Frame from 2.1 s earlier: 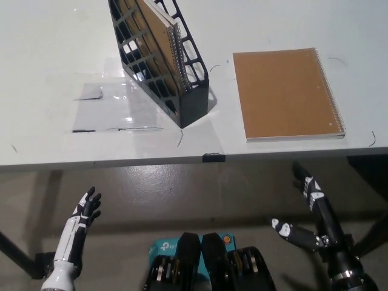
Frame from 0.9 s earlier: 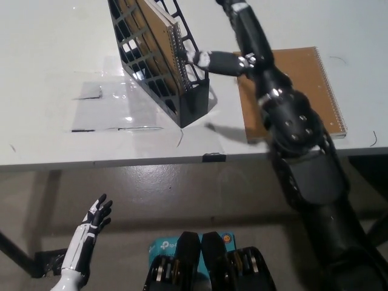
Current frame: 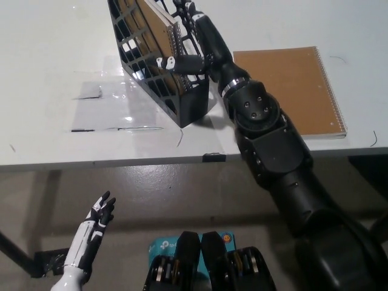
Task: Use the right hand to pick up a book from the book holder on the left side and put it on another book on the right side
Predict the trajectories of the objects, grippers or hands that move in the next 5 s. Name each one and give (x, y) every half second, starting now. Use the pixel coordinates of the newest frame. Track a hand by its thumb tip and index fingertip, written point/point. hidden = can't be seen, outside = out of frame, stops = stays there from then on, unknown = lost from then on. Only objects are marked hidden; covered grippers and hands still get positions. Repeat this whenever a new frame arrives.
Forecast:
brown spiral notebook: (148, 42) (148, 42) (148, 42) (148, 42) (148, 42) (147, 36) (152, 32) (164, 16) (196, 7) (237, 1) (278, 20)
brown spiral notebook: (155, 41) (155, 41) (155, 41) (155, 41) (155, 41) (153, 36) (158, 31) (169, 16) (201, 8) (242, 1) (281, 21)
left robot hand: (112, 206)/(109, 192) (113, 209)/(110, 191) (113, 205)/(111, 189) (115, 204)/(112, 188) (118, 206)/(114, 188) (121, 203)/(117, 184) (122, 199)/(120, 181) (125, 200)/(124, 181) (128, 202)/(127, 182) (129, 205)/(129, 186) (128, 209)/(129, 191)
right robot hand: (147, 62)/(179, 0) (145, 73)/(172, 7) (146, 80)/(173, 15) (144, 74)/(170, 12) (142, 67)/(166, 8) (158, 44)/(184, 14) (164, 36)/(194, 12) (183, 8)/(206, 1) outside outside outside

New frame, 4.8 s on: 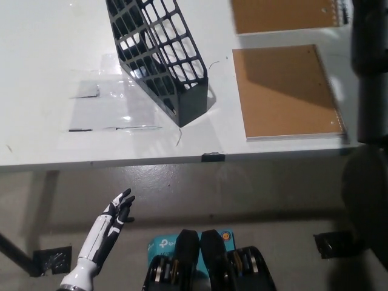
brown spiral notebook: (281, 0) (273, 50) (256, 84) (291, 57) (295, 58) (270, 82) (270, 82) (270, 82) (270, 82) (265, 84) (268, 85)
brown spiral notebook: (284, 0) (276, 53) (259, 85) (294, 60) (298, 60) (270, 85) (270, 85) (270, 85) (270, 85) (266, 87) (269, 88)
left robot hand: (129, 207)/(130, 189) (127, 212)/(129, 193) (128, 213)/(129, 193) (126, 212)/(129, 194) (125, 211)/(129, 192) (125, 207)/(128, 189) (125, 201)/(128, 182) (127, 193)/(129, 175) (130, 178)/(132, 159) (123, 174)/(126, 156) (120, 183)/(123, 164)
right robot hand: outside (297, 0)/(318, 0) (289, 18)/(298, 24) (327, 5)/(339, 7) (335, 2)/(345, 0) (321, 10)/(323, 0) outside (315, 14)/(341, 0) (313, 112)/(336, 67) (281, 162)/(289, 135) (288, 195)/(287, 185)

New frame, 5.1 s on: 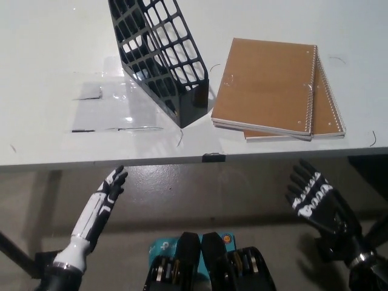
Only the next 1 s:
left robot hand: (119, 185)/(122, 166) (117, 207)/(121, 187) (118, 206)/(122, 186)
right robot hand: (289, 202)/(286, 195) (293, 223)/(289, 209) (288, 225)/(284, 212)

